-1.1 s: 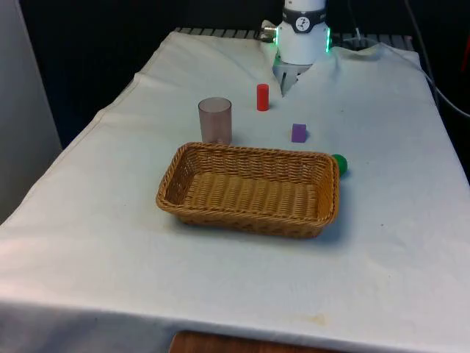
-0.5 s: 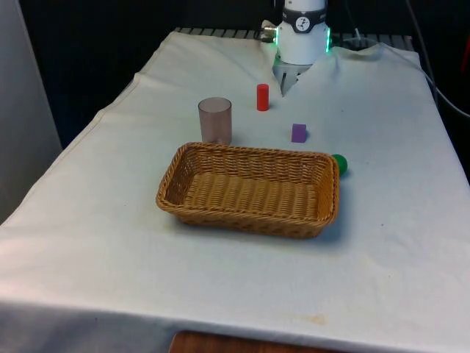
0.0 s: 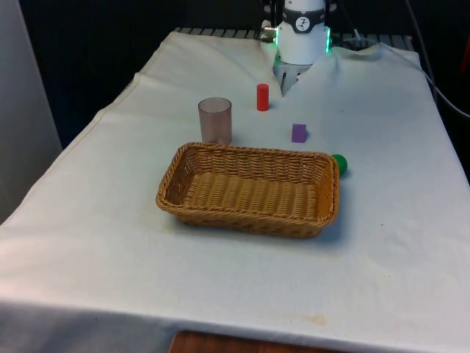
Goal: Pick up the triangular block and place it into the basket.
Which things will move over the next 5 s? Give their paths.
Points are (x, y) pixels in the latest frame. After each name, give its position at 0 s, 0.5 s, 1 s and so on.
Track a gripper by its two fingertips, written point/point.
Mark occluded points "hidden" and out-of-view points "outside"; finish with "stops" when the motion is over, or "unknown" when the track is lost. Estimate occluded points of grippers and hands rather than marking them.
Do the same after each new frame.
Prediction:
purple triangular block: (299, 133) (299, 133) (299, 133) (299, 133) (299, 133) (299, 133) (299, 133) (300, 132) (303, 129) (305, 124) (307, 119)
black two-finger gripper: (272, 25)/(327, 26) (276, 49)/(326, 49) (281, 66)/(329, 67) (283, 83)/(329, 85) (283, 102)/(327, 106) (284, 117)/(324, 122) (286, 124)/(319, 129) (289, 130)/(315, 134) (293, 127)/(314, 130) (296, 124)/(314, 126) (297, 118)/(316, 121)

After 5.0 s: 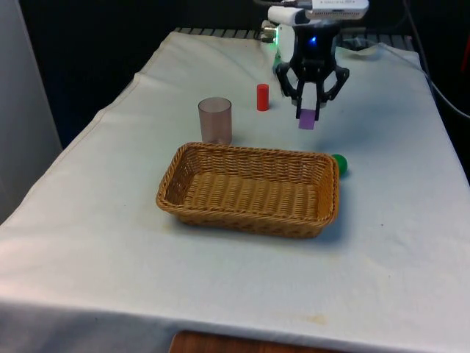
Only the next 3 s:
purple triangular block: (307, 119) (300, 115) (293, 112) (281, 124) (265, 157) (258, 179) (248, 182)
black two-finger gripper: (297, 118)/(316, 121) (290, 114)/(310, 117) (283, 110)/(304, 113) (270, 123)/(292, 126) (255, 155)/(277, 159) (248, 177)/(270, 181) (238, 176)/(279, 184)

